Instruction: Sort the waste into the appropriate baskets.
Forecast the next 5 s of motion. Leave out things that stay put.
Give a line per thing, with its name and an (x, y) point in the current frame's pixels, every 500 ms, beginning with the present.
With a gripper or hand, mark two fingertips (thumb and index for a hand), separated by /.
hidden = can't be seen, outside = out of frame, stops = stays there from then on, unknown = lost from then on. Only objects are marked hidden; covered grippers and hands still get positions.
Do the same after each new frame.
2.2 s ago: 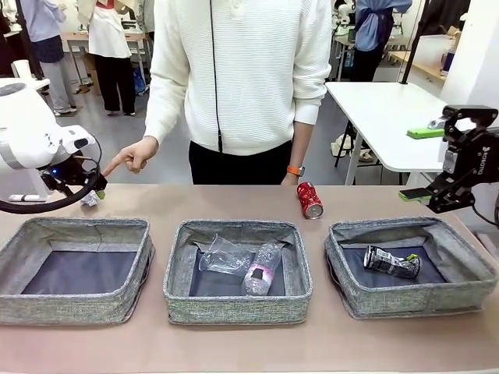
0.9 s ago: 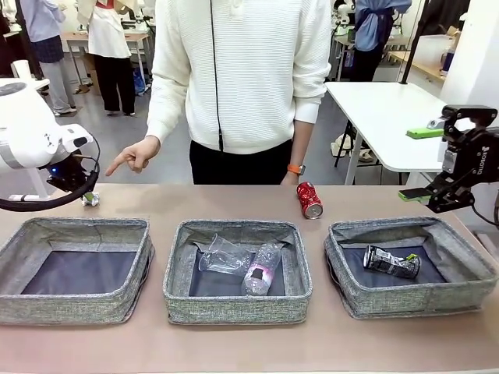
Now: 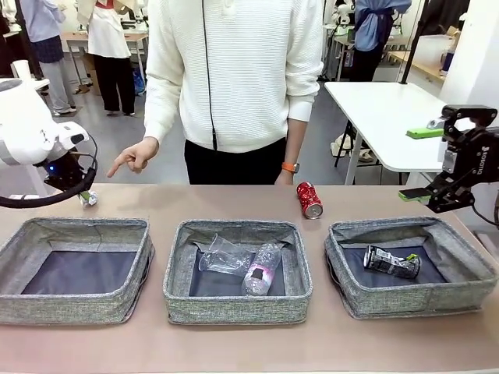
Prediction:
crumpled white paper: (88, 198) (37, 175) (12, 158) (77, 135) (143, 111) (208, 89) (261, 76) (270, 64) stops
hand on the left: (132, 166)/(108, 176) (167, 175)/(159, 178) (173, 187)/(167, 195) (181, 187)/(175, 195) (189, 186)/(183, 195) (196, 186)/(190, 195) (197, 186)/(191, 195) (195, 186)/(189, 196) (193, 187)/(186, 196) (196, 187)/(189, 196) (189, 177)/(175, 185)
hand on the right: (275, 186)/(281, 195) (261, 185)/(267, 194) (260, 185)/(265, 193) (262, 184)/(267, 193) (265, 184)/(270, 193) (265, 183)/(270, 192) (262, 182)/(267, 191) (284, 185)/(289, 194) stops
robot's left gripper: (86, 196)/(84, 196) (37, 174)/(34, 174) (4, 155)/(1, 156) (32, 145)/(29, 145) (120, 87)/(116, 87) (206, 85)/(201, 86) (262, 65)/(258, 66) (267, 58)/(262, 59) stops

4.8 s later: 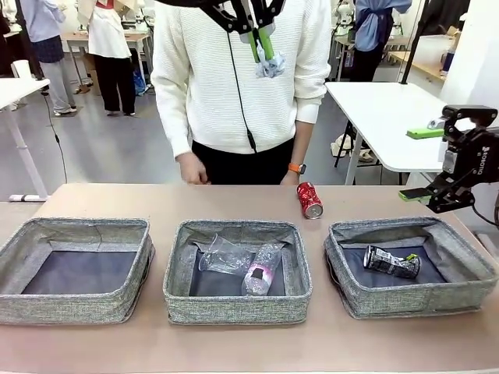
crumpled white paper: (271, 64) (271, 64) (271, 64) (242, 79) (127, 140) (63, 209) (67, 224) (71, 255) (73, 286) stops
hand on the left: (205, 180)/(198, 184) (164, 173)/(142, 187) (140, 169)/(108, 189) (140, 170)/(108, 189) (140, 170)/(108, 189) (140, 170)/(108, 189) (139, 170)/(108, 189) (143, 171)/(115, 189) (151, 174)/(130, 189) (175, 185)/(167, 194) (174, 188)/(168, 196)
hand on the right: (281, 187)/(285, 196) (282, 187)/(287, 195) (283, 187)/(288, 195) (283, 187)/(288, 196) (283, 187)/(288, 196) (282, 186)/(287, 195) (282, 186)/(286, 195) (280, 186)/(285, 194) (276, 185)/(282, 194) (268, 185)/(274, 193) (265, 185)/(271, 194)
robot's left gripper: (268, 58)/(263, 59) (268, 58)/(263, 59) (268, 58)/(263, 59) (264, 60)/(260, 62) (124, 131)/(120, 131) (50, 210)/(46, 211) (72, 220)/(55, 223) (84, 213)/(45, 220) (88, 209)/(41, 218) (109, 152)/(80, 182) (91, 116)/(94, 163)

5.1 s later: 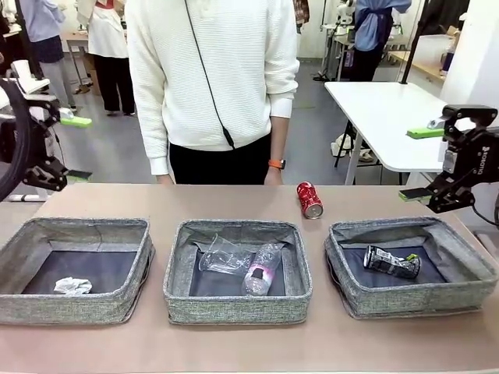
hand on the left: (172, 188)/(166, 196) (175, 188)/(168, 196) (189, 187)/(182, 196) (195, 187)/(188, 196) stops
hand on the right: (265, 185)/(271, 194) (267, 185)/(273, 193) (275, 185)/(281, 193) (279, 182)/(286, 185) (282, 163)/(298, 175) (283, 151)/(305, 169) stops
robot's right gripper: (403, 194)/(410, 137) (403, 194)/(410, 137) (403, 194)/(410, 137) (403, 194)/(410, 137) (403, 194)/(410, 137) (403, 194)/(410, 137) (385, 212)/(377, 165) (337, 222)/(306, 210) (347, 203)/(316, 195) (338, 191)/(309, 188) (323, 197)/(297, 193)

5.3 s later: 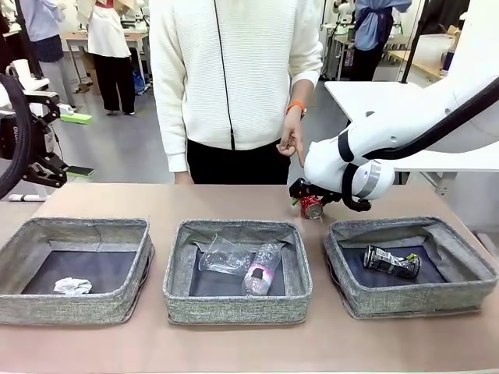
red soda can: (310, 200) (313, 199) (317, 197) (320, 196) (334, 198) (347, 199) (344, 180) (273, 75) (265, 45) stops
hand on the left: (193, 187)/(186, 196) (193, 187)/(186, 196) (194, 187)/(187, 196) (194, 187)/(187, 196) (186, 187)/(179, 196) (179, 187)/(172, 196) (173, 187)/(166, 196) (175, 187)/(168, 196) (184, 188)/(177, 196) (188, 188)/(181, 197) (191, 188)/(184, 197)
hand on the right: (281, 148)/(302, 166) (281, 149)/(303, 166) (281, 149)/(304, 167) (281, 150)/(304, 168) (276, 162)/(294, 176) (271, 175)/(283, 184) (268, 185)/(275, 191) (270, 185)/(276, 191) (278, 185)/(283, 192) (279, 179)/(285, 186) (281, 172)/(287, 179)
robot's right gripper: (321, 200)/(295, 196) (309, 200)/(303, 199) (312, 201)/(304, 200) (317, 200)/(314, 199) (347, 193)/(345, 192) (352, 213)/(349, 213) (326, 194)/(322, 194) (264, 103)/(258, 102) (253, 76)/(248, 75) stops

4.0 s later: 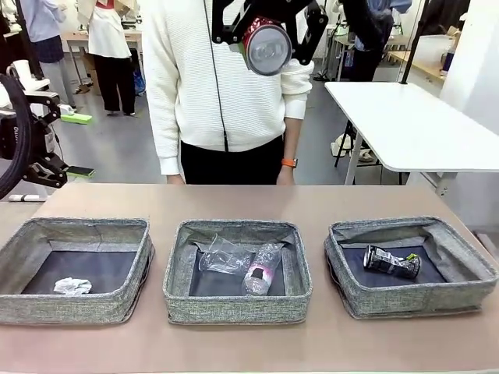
red soda can: (265, 45) (265, 46) (265, 47) (265, 48) (265, 48) (278, 63) (310, 101) (342, 139) (374, 177) (405, 215) (407, 216)
hand on the left: (184, 188)/(177, 196) (188, 188)/(181, 197) (191, 188)/(184, 197) (195, 189)/(188, 197) stops
hand on the right: (278, 185)/(283, 192) (279, 179)/(285, 186) (281, 172)/(287, 179) (282, 165)/(289, 172) (311, 164)/(339, 177) (329, 163)/(369, 180) (330, 163)/(369, 181) stops
robot's right gripper: (253, 76)/(248, 75) (253, 78)/(248, 77) (253, 78)/(248, 77) (253, 78)/(248, 77) (253, 78)/(248, 77) (253, 78)/(248, 77) (267, 90)/(262, 89) (368, 196)/(364, 194) (368, 196)/(364, 194) (368, 196)/(364, 194) (385, 230)/(381, 228)

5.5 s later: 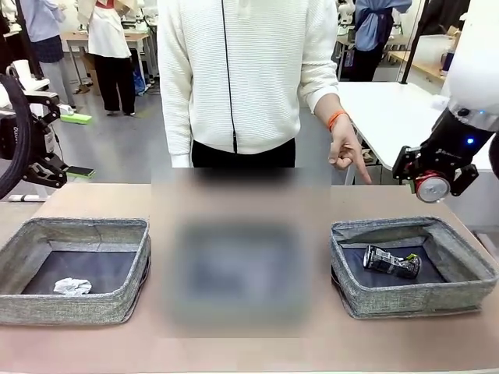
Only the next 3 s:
red soda can: (430, 185) (440, 215) (435, 234) (419, 246) (406, 252) (401, 252) (401, 252)
hand on the left: (196, 187)/(189, 196) (196, 187)/(189, 196) (195, 187)/(188, 196) (195, 187)/(188, 196) (193, 187)/(186, 196) (185, 187)/(178, 196) (177, 188)/(170, 196)
hand on the right: (331, 162)/(370, 184) (331, 162)/(370, 183) (330, 162)/(369, 183) (329, 162)/(368, 183) (318, 158)/(344, 175) (292, 165)/(298, 174) (277, 185)/(283, 192)
robot's right gripper: (414, 194)/(411, 193) (427, 222)/(423, 221) (451, 234)/(415, 229) (446, 229)/(415, 224) (449, 224)/(404, 213) (407, 188)/(379, 155) (409, 177)/(405, 124)

